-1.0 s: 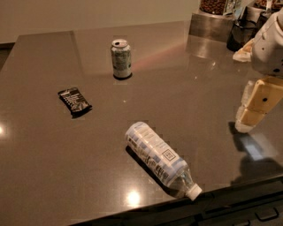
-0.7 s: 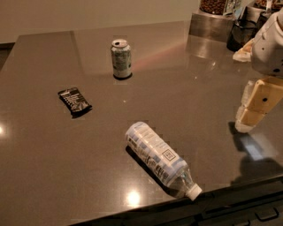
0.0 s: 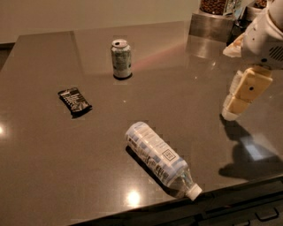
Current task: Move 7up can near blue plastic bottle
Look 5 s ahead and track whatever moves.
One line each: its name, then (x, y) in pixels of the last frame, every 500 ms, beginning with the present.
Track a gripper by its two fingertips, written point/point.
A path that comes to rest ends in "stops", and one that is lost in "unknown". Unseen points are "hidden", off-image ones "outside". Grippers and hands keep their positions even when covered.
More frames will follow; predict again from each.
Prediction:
silver-green 7up can: (122, 59) (122, 59) (122, 59) (122, 59) (122, 59) (122, 59) (122, 59) (121, 59) (122, 59) (133, 63) (146, 72)
robot gripper: (227, 116)/(225, 52) (205, 102)/(209, 47) (180, 88)/(192, 42) (156, 76)/(174, 38) (133, 67)/(154, 34) (120, 65)/(143, 34) (109, 64)/(132, 35) (109, 60)/(120, 43) (110, 58)/(118, 46) (122, 61)/(129, 49) (135, 70)/(141, 56)

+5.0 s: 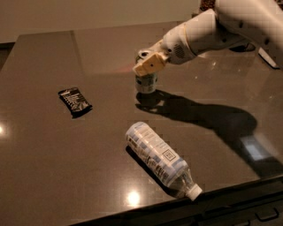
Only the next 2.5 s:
silver-green 7up can: (146, 72) (158, 83) (163, 92) (165, 100) (165, 106) (165, 111)
robot gripper: (135, 70)/(141, 56) (148, 83)/(152, 66) (154, 94)/(158, 75) (156, 102)/(161, 81) (156, 109)/(160, 88) (157, 114)/(160, 93)

